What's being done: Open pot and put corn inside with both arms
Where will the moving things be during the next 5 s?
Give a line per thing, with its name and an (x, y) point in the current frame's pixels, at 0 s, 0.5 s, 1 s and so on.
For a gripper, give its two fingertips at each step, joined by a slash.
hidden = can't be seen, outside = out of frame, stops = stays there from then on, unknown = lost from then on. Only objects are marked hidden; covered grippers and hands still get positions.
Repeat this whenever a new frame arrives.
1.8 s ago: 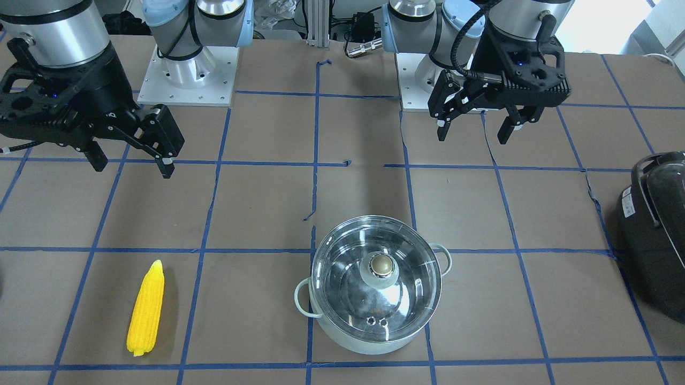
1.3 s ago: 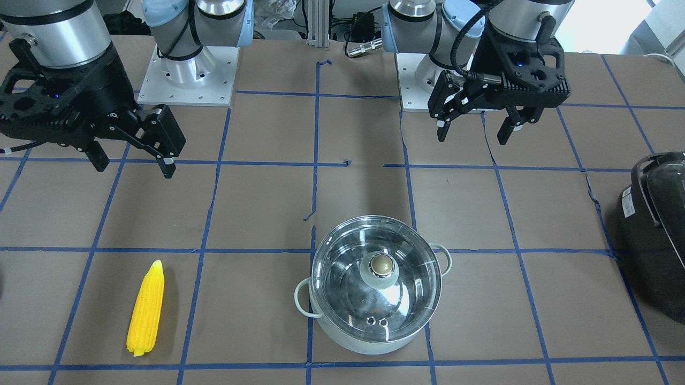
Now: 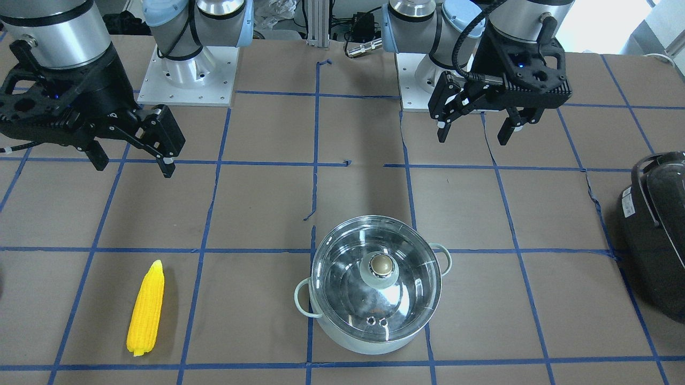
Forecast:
glass pot lid: (377, 277) (377, 277) (377, 277) (377, 277) (377, 277) (377, 277) (378, 277) (392, 275) (437, 268) (479, 268) (522, 267)
robot's left gripper: (498, 143)/(443, 140) (504, 159)/(447, 156) (471, 205)/(419, 210) (423, 241)/(373, 250) (408, 262)/(362, 269) (401, 264)/(359, 270) (394, 266)/(365, 269) (398, 263)/(372, 266) (456, 254)/(429, 257) (537, 255)/(510, 256) (558, 259)/(535, 259)
robot's right gripper: (167, 172)/(105, 166) (167, 171)/(105, 164) (167, 170)/(105, 163) (166, 170)/(105, 163) (167, 170)/(105, 163) (153, 183)/(91, 178) (134, 248)/(75, 245) (139, 296)/(86, 294) (145, 314)/(98, 311) (161, 312)/(119, 310) (153, 313)/(133, 312)

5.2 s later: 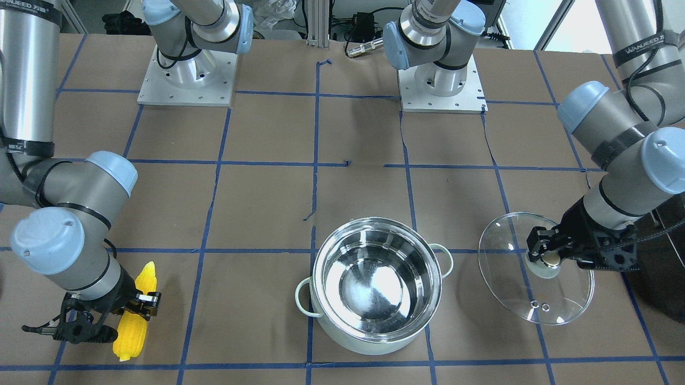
yellow corn cob: (136, 312) (171, 307) (246, 293) (348, 273) (376, 280) (379, 284) stops
robot's left gripper: (550, 260)/(529, 259) (537, 262)/(517, 262) (543, 258)/(524, 260) (539, 255)/(522, 258) (543, 258)/(524, 261) (547, 259)/(525, 261) (567, 258)/(534, 261) (588, 230)/(551, 232) (546, 178)/(499, 177) (489, 137)/(437, 136) (482, 132)/(429, 130)
robot's right gripper: (146, 315)/(130, 314) (158, 314)/(139, 314) (252, 294)/(234, 292) (353, 273)/(335, 272) (384, 280)/(368, 280) (385, 278)/(368, 279) (399, 266)/(354, 269) (347, 235)/(292, 236) (246, 162)/(187, 160) (195, 143)/(138, 141) (178, 145)/(117, 142)

